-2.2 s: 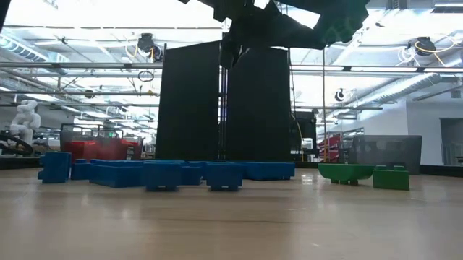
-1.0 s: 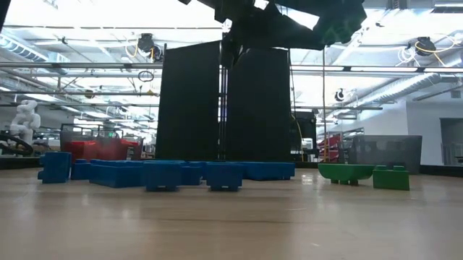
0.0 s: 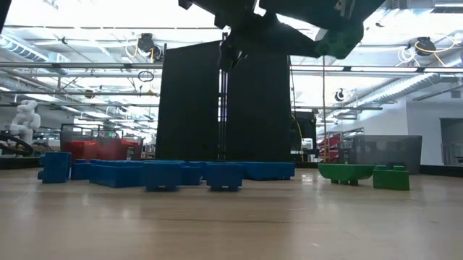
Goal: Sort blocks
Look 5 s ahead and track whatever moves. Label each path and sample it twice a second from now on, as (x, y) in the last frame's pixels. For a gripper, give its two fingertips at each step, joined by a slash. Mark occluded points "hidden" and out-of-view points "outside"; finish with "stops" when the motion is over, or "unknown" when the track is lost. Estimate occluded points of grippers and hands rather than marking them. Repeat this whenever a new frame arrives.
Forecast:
dark green block: (341, 41) (340, 33) (341, 30) (341, 30) (342, 30) (344, 28) (355, 29) (385, 38) hidden hidden hidden
robot's left gripper: (327, 20)/outside (327, 17)/outside (327, 17)/outside (327, 18)/outside (330, 11)/outside (329, 14)/outside (332, 13)/outside (282, 80)/(307, 38) (278, 81)/(302, 38) (277, 87)/(308, 55) (285, 87)/(313, 67)
robot's right gripper: (351, 32)/(345, 37) (349, 20)/(342, 27) (369, 9)/(343, 39) (348, 13)/(325, 43) (353, 24)/(327, 52) (346, 35)/(335, 47) (351, 34)/(338, 46) (452, 33)/(426, 49) outside outside outside

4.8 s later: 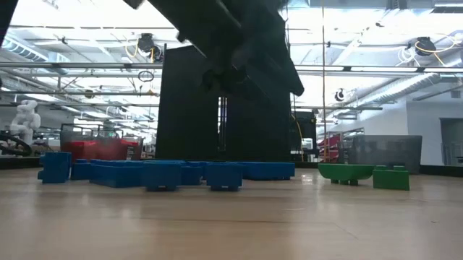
curved green block: (346, 173) (346, 173) (346, 173) (346, 173) (346, 173) (347, 173) (353, 123) (357, 74) hidden hidden hidden
robot's left gripper: (276, 92)/(305, 72) (307, 75)/(329, 50) (345, 58)/(357, 55) (358, 121)/(353, 130) (359, 135)/(342, 154) (356, 163)/(344, 176) (353, 154)/(354, 153) outside outside outside outside
robot's right gripper: outside outside outside outside outside outside outside outside/(428, 14) outside outside outside

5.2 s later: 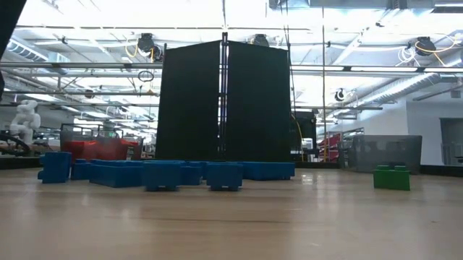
robot's left gripper: outside outside outside (303, 5)/outside (333, 14)/outside (375, 81)/(410, 60) (402, 125)/(430, 122) (388, 166)/(402, 169) (393, 155)/(404, 148) outside outside

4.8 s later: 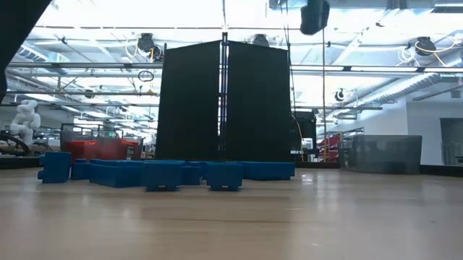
robot's left gripper: outside outside outside outside outside (319, 37)/outside (304, 75)/(321, 32) (275, 114)/(299, 100) (268, 164)/(290, 167) (270, 165)/(277, 166) (330, 59)/(340, 50)

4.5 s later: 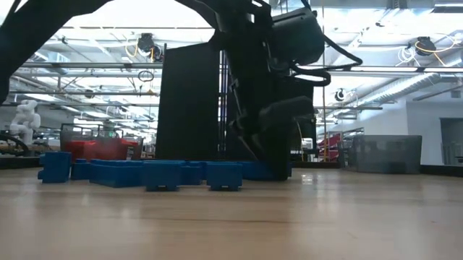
robot's left gripper: (270, 165)/(277, 166) (330, 59)/(340, 50) outside outside outside outside outside outside outside outside outside

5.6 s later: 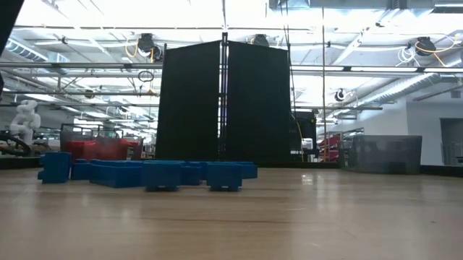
robot's left gripper: outside outside outside outside outside outside (167, 40)/(176, 33) (69, 98)/(58, 91) (84, 93)/(23, 96) (80, 136)/(38, 147) (75, 141)/(61, 143)
robot's right gripper: outside outside outside (370, 60)/(379, 60) (369, 117)/(378, 117) (369, 123)/(385, 122) (319, 62)/(329, 66) (320, 49)/(329, 54) stops

